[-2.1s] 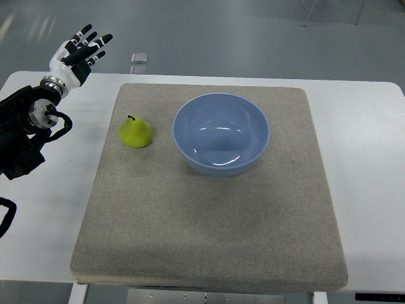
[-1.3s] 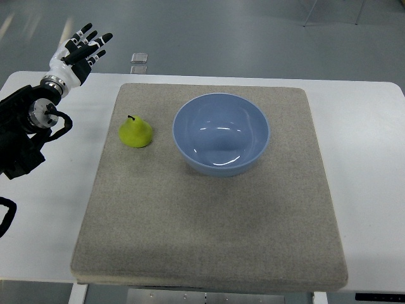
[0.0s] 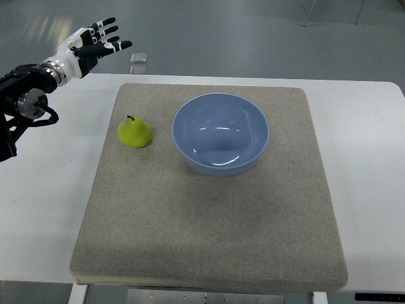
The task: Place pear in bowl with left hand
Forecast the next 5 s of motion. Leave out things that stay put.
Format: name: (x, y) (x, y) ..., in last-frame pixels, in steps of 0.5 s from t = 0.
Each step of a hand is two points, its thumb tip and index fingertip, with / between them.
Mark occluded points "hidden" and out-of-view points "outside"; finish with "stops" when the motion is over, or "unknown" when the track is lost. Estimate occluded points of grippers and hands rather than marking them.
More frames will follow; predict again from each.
green pear: (135, 132) (135, 132) (135, 132) (135, 132) (135, 132) (135, 132) (136, 132) (137, 132) (138, 129) (149, 97) (179, 92)
black and white robot hand: (131, 44)/(115, 19) (129, 78)/(130, 33) (105, 100)/(134, 54) (108, 120)/(147, 83) (131, 128)/(165, 93) (125, 141)/(160, 109) (125, 147)/(160, 116) (131, 148)/(157, 126) (137, 144)/(156, 128) (149, 114)/(167, 95) (179, 109)/(198, 89)

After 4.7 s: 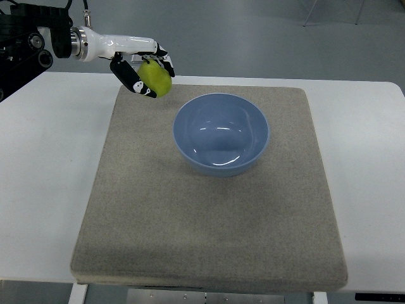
green pear: (154, 79) (195, 100) (221, 122) (225, 135) (225, 143) (224, 149) stops
black and white robot hand: (156, 97)/(173, 76) (194, 117)/(215, 98) (219, 140)/(241, 121) (223, 153)/(247, 132) (222, 152)/(255, 117) (210, 122)/(241, 75) (176, 77)/(188, 27) (150, 50)/(139, 5) (138, 46)/(116, 15) (139, 53)/(116, 40) (137, 41)/(125, 37)

